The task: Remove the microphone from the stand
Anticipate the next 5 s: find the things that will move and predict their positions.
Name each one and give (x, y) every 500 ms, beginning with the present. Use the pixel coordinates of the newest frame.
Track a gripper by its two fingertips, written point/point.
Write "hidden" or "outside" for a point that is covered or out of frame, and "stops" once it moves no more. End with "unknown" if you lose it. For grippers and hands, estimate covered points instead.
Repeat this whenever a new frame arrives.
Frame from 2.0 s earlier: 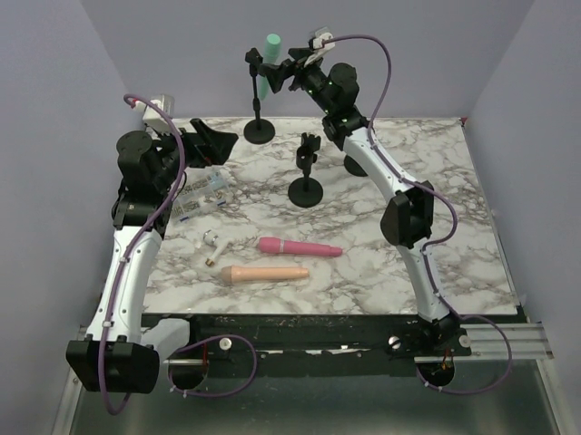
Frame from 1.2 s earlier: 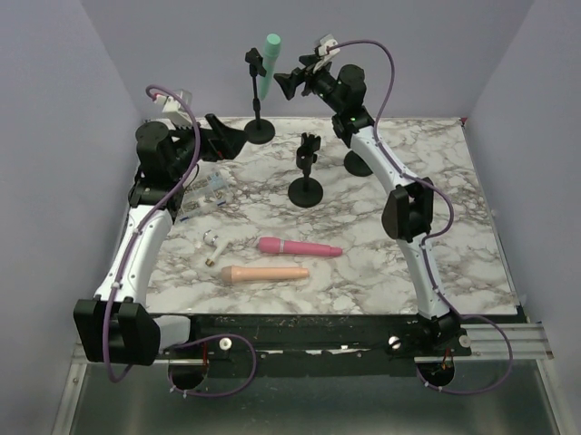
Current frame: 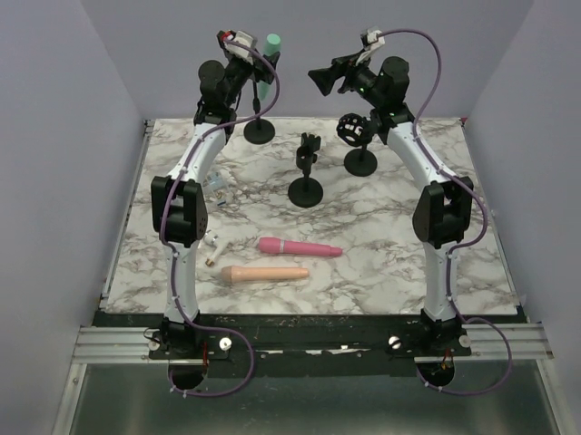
mint green microphone: (269, 66) (269, 66) (269, 68) (284, 83) (307, 104) (300, 101) stops
black telescopic microphone stand: (258, 101) (258, 101) (259, 102) (272, 122) (284, 135) (281, 135) (282, 135) (283, 136) (283, 136) (280, 136) (278, 140)
robot's left gripper: (246, 36)/(275, 52) (266, 41)/(284, 51) (270, 44)/(283, 51) (282, 60)/(296, 66) (307, 80)/(321, 87) (291, 74)/(322, 86) (255, 80)/(286, 89) (234, 92)/(263, 93) (228, 95)/(258, 95) (231, 99)/(258, 103) (255, 86)/(275, 104)
robot's right gripper: (310, 72)/(331, 61) (313, 79)/(334, 69) (319, 73)/(342, 62) (329, 90)/(353, 81) (337, 96)/(363, 86) (335, 97)/(361, 88) (290, 93)/(316, 83) (293, 81)/(325, 86) (292, 86)/(307, 88) (290, 89)/(304, 84) (289, 95)/(299, 87)

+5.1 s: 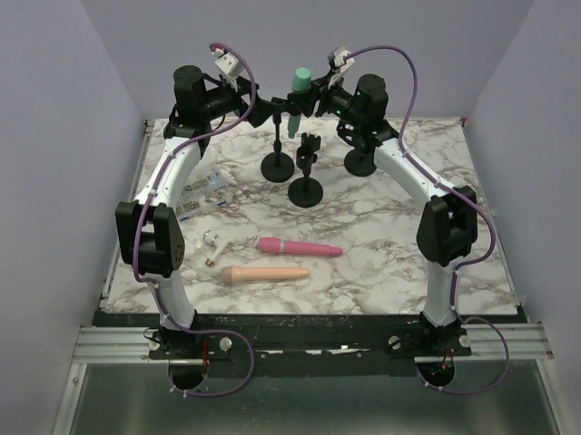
mint green microphone: (298, 101) (297, 101) (316, 83) (345, 77) (370, 97) (375, 123) hidden (353, 231) (354, 234) (351, 233) hidden
robot's left gripper: (259, 86)/(278, 105) (276, 95)/(285, 105) (276, 95)/(280, 100) (268, 91)/(287, 105) (251, 84)/(279, 96) (229, 93)/(259, 97) (222, 133)/(252, 141) (222, 134)/(254, 143) stops
robot's right gripper: (288, 95)/(298, 87) (287, 95)/(296, 87) (298, 74)/(310, 68) (338, 64)/(353, 60) (363, 84)/(380, 77) (350, 146)/(362, 133) (330, 211)/(335, 197) (333, 236)/(337, 222) (329, 235)/(332, 222) stops

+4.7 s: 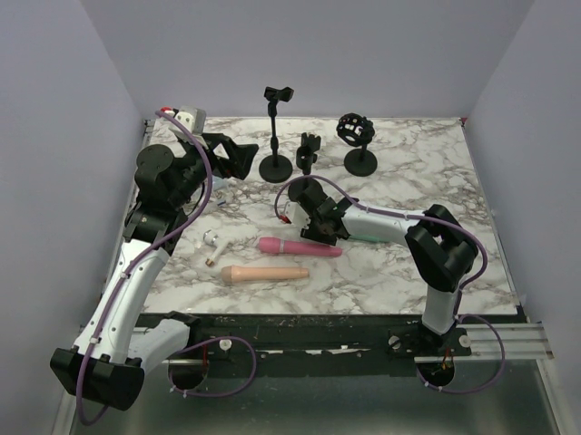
black telescopic microphone stand: (275, 139) (275, 139) (275, 139) (275, 139) (275, 139) (275, 139) (275, 139) (275, 139) (275, 141) (275, 150) (275, 150)
robot's left gripper: (225, 135)/(257, 144) (225, 135)/(257, 144) (226, 135)/(258, 144) (229, 136)/(260, 144) (259, 133)/(280, 127) (271, 112)/(280, 98) (270, 106)/(277, 92) (273, 107)/(278, 96) (275, 104)/(277, 98) (275, 131)/(278, 126) (272, 139)/(281, 123)
robot's right gripper: (329, 236)/(332, 221) (328, 237)/(332, 218) (327, 223)/(335, 202) (318, 197)/(345, 173) (334, 199)/(366, 184) (353, 198)/(386, 187) (353, 197)/(386, 186) (353, 196)/(386, 186) (351, 197)/(384, 186) stops

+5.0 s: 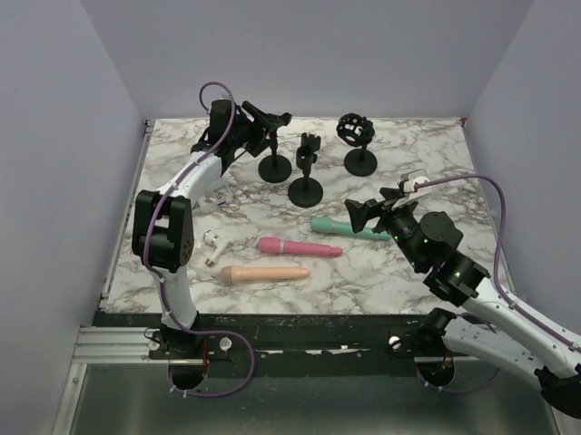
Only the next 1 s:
robot's left gripper: (272, 140)/(282, 122) (259, 125)/(276, 106) (214, 163)/(243, 166)
robot's right gripper: (348, 198)/(381, 187) (349, 201)/(382, 191) (377, 202)/(410, 205)

